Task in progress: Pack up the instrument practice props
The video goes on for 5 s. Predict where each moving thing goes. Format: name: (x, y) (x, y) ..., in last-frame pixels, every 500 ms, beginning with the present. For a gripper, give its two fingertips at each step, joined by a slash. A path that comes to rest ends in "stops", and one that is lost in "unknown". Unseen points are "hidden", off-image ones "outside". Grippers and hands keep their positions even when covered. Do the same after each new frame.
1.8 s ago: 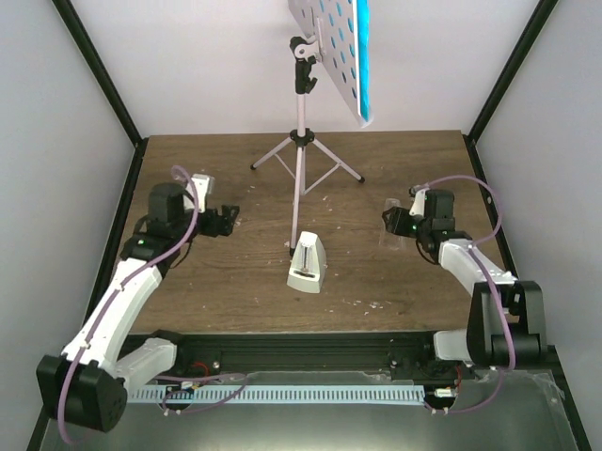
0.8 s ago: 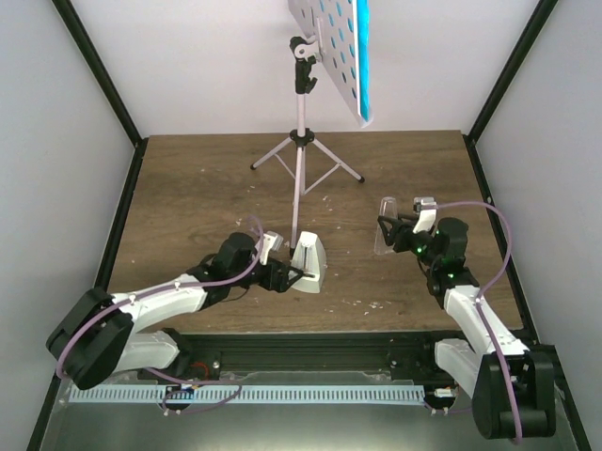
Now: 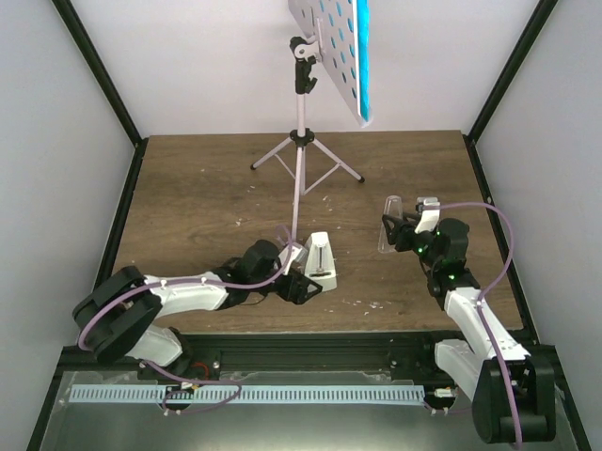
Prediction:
clear plastic metronome cover: (390, 225) (392, 222) (369, 219) (352, 217) (350, 218) (347, 218) (341, 220) (331, 239) (331, 247) stops
robot's left gripper: (303, 277)/(322, 289) (304, 257)/(323, 272) (322, 232)/(337, 248) (338, 245)/(344, 253) (342, 243)/(345, 247) (343, 244)/(344, 244) (342, 245)/(342, 245) (325, 269)/(325, 269) (324, 276)/(324, 276) (323, 272)/(323, 272) (321, 268)/(321, 268)
robot's right gripper: (384, 216)/(401, 215) (387, 214)/(404, 211) (359, 209)/(370, 200) (350, 209)/(358, 198) (346, 212)/(353, 200) (345, 213)/(351, 202) (343, 215)/(352, 198) (334, 203)/(339, 181) (333, 225)/(333, 203) (323, 229)/(323, 213) (321, 228)/(321, 215)

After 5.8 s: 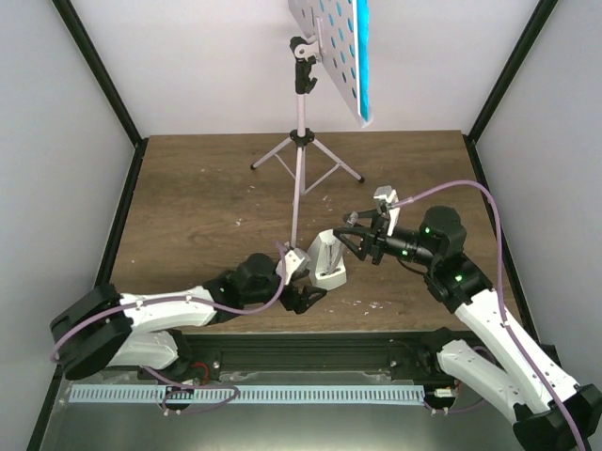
white metronome: (326, 261) (330, 258) (332, 252) (334, 238) (342, 234) stops
clear plastic metronome cover: (340, 244) (346, 243) (352, 241) (358, 237) (365, 235) (365, 237) (360, 240) (356, 237) (355, 237) stops
robot's left gripper: (310, 272)/(326, 292) (308, 268)/(331, 287) (315, 262)/(335, 272) (318, 250)/(337, 256) (328, 257)/(348, 266) (270, 194)/(289, 203) (205, 185)/(233, 190) (185, 196)/(218, 201) stops
robot's right gripper: (334, 231)/(343, 219) (343, 227)/(354, 216) (347, 226)/(360, 214) (354, 222)/(368, 211) (364, 220)/(381, 211) (356, 231)/(373, 222) (349, 234)/(366, 223) (344, 233)/(361, 221) (343, 233)/(359, 221) (345, 233)/(362, 221) (338, 229)/(354, 217)

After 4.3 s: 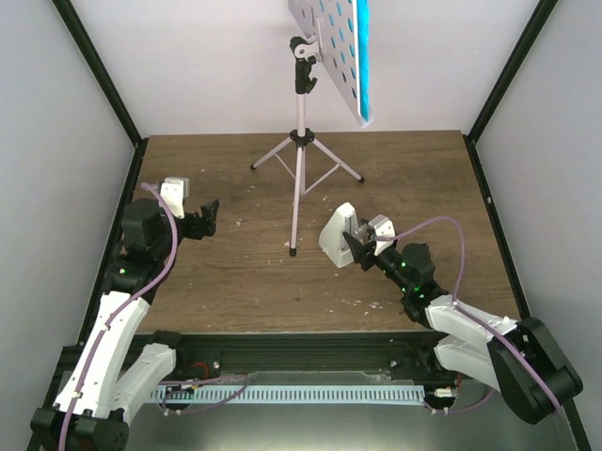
robot's left gripper: (185, 197)/(218, 201) (185, 197)/(218, 202) (185, 197)/(218, 202) (185, 197)/(218, 202) (185, 197)/(218, 202) (230, 205)/(256, 216) (313, 193)/(337, 212) (336, 192)/(357, 211) (343, 201)/(354, 211) (332, 201)/(352, 219) (220, 156)/(254, 169)
robot's right gripper: (344, 233)/(361, 221) (340, 230)/(356, 218) (336, 232)/(354, 219) (334, 230)/(354, 217) (333, 228)/(362, 211) (365, 206)/(401, 200) (400, 211)/(432, 219) (396, 217)/(427, 226) (395, 220)/(426, 228) (392, 219)/(423, 225) (347, 225)/(370, 215)

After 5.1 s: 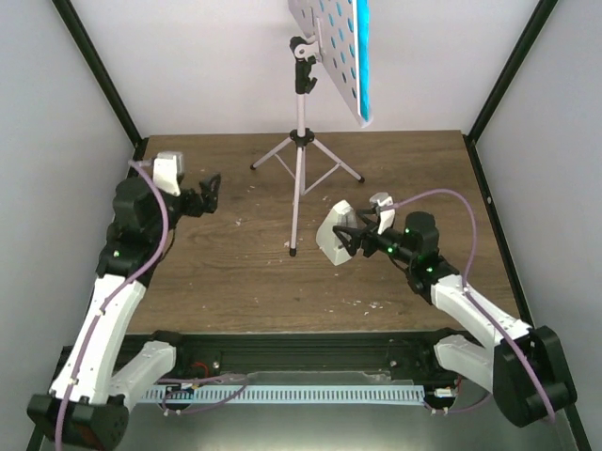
white metronome: (338, 233) (338, 233) (350, 227) (388, 205) (400, 197) stops
clear plastic metronome cover: (347, 227) (347, 227) (357, 223) (392, 201) (403, 193) stops
pink tripod music stand: (312, 108) (312, 108) (312, 108) (312, 108) (312, 108) (312, 108) (312, 108) (312, 108) (307, 119) (300, 133) (288, 133)
blue sheet music: (363, 54) (363, 54) (363, 54) (363, 54) (363, 54) (363, 54) (363, 54) (363, 54) (344, 62) (318, 72) (282, 77)
robot's left gripper: (185, 172)/(222, 176) (173, 191)/(211, 194) (174, 192)/(212, 196) (176, 192)/(214, 196) (182, 193)/(218, 198) (184, 194)/(220, 199) (191, 195)/(226, 201) stops
robot's right gripper: (335, 227)/(358, 212) (333, 226)/(360, 211) (341, 217)/(361, 209) (384, 190)/(406, 193) (388, 180)/(421, 186) (356, 164)/(382, 154) (318, 140)/(332, 127) (295, 121)/(305, 113) (290, 117)/(292, 112) (280, 143)/(284, 139) (277, 144)/(284, 141)

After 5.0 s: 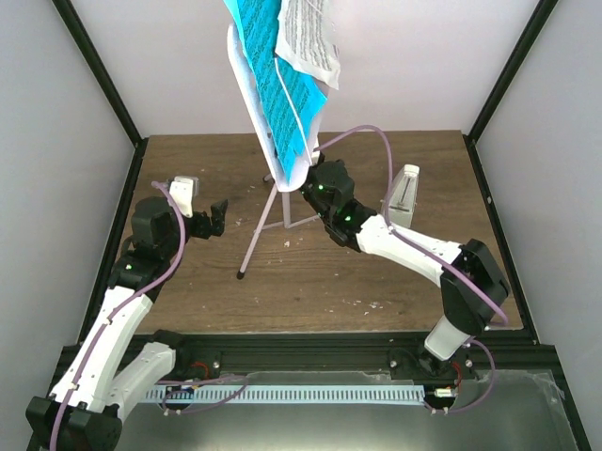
pink tripod music stand: (287, 133) (291, 135) (291, 135) (291, 135) (291, 135) (293, 140) (308, 113) (287, 103) (277, 102) stops
blue sheet music: (279, 77) (283, 80) (283, 80) (283, 80) (283, 80) (281, 92) (284, 67) (235, 57) (214, 56) stops
white sheet music: (308, 35) (309, 36) (309, 36) (309, 36) (309, 36) (321, 44) (368, 41) (333, 37) (313, 37) stops
robot's left gripper: (191, 195)/(227, 202) (191, 195)/(227, 202) (192, 195)/(228, 202) (192, 195)/(228, 202) (192, 195)/(228, 202) (192, 195)/(229, 202) (193, 195)/(229, 202) (193, 195)/(229, 203) (193, 195)/(229, 203) (233, 208)/(258, 221) (288, 178)/(302, 199)
robot's right gripper: (277, 144)/(284, 141) (271, 165)/(305, 149) (316, 177)/(338, 159) (297, 155)/(300, 135) (277, 155)/(273, 141) (281, 158)/(281, 152) (306, 136)/(312, 133) (272, 127)/(279, 125) (259, 143)/(296, 132) (347, 158)/(385, 154) (388, 100)/(421, 89)

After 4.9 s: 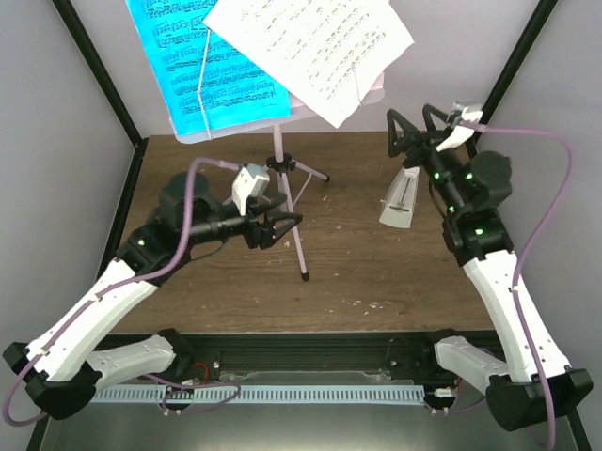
white sheet music: (312, 37) (312, 37) (312, 37) (312, 36) (310, 36) (306, 38) (302, 37) (288, 39) (233, 73) (258, 168) (293, 236)
robot's left gripper: (288, 198)/(302, 218) (266, 117)/(282, 121) (262, 92)/(278, 89) (278, 78)/(292, 75) (295, 69)/(299, 69) (295, 69)/(295, 69) (296, 70)/(296, 70) (284, 69)/(284, 69) (213, 109)/(213, 109) (254, 223)/(254, 223) (258, 257)/(258, 257)
robot's right gripper: (391, 112)/(425, 107) (361, 84)/(377, 70) (349, 78)/(363, 66) (337, 75)/(349, 64) (340, 62)/(352, 52) (338, 36)/(350, 27) (328, 42)/(328, 42) (334, 45)/(334, 45) (331, 47)/(337, 42) (321, 94)/(345, 70) (340, 125)/(371, 105)

